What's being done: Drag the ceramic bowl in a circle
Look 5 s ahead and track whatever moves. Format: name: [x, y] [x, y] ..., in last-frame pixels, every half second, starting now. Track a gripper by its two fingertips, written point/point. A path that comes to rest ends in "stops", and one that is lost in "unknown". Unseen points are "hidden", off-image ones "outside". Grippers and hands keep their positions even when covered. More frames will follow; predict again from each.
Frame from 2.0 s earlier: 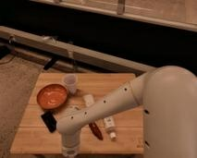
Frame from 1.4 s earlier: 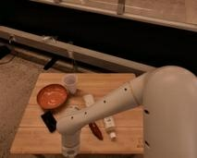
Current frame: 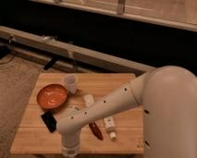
orange ceramic bowl: [53, 97] [53, 97] [53, 97] [53, 97] [53, 97] [53, 98] [52, 100] [50, 107] [43, 119] [55, 122] [66, 113]
black smartphone: [50, 122] [50, 122] [50, 122] [50, 122] [50, 122] [50, 122] [50, 123] [48, 127] [48, 137] [51, 144] [51, 144]
robot's right gripper: outside/[68, 155] outside/[67, 151] [67, 156]/[63, 133] [67, 134]/[62, 115] [64, 120]/[58, 104] [63, 120]/[57, 105] [60, 118]/[57, 112] [53, 121]/[53, 120] [50, 133]/[49, 132] [61, 138]/[60, 137] [73, 128]/[73, 127]

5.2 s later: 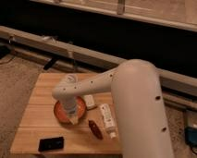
orange ceramic bowl: [70, 109] [56, 109] [44, 113] [44, 120] [57, 119] [66, 113] [60, 108] [47, 110] [43, 117] [49, 122] [59, 116]
robot's right gripper: [73, 124]/[73, 123] [63, 121]/[62, 120] [50, 127]/[49, 126] [48, 135]/[48, 134] [63, 136]/[63, 135] [72, 128]/[71, 127] [65, 121]/[64, 120] [53, 122]/[53, 121] [45, 132]/[44, 131] [56, 137]/[56, 136] [67, 132]/[66, 131]

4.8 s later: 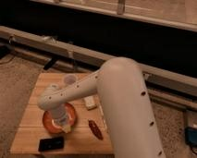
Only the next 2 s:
orange ceramic bowl: [59, 118] [57, 113] [52, 113] stops
robot's right gripper: [65, 133]/[65, 132] [63, 128]/[62, 127] [61, 133]/[55, 123] [62, 134]/[54, 120] [62, 134]/[54, 120]

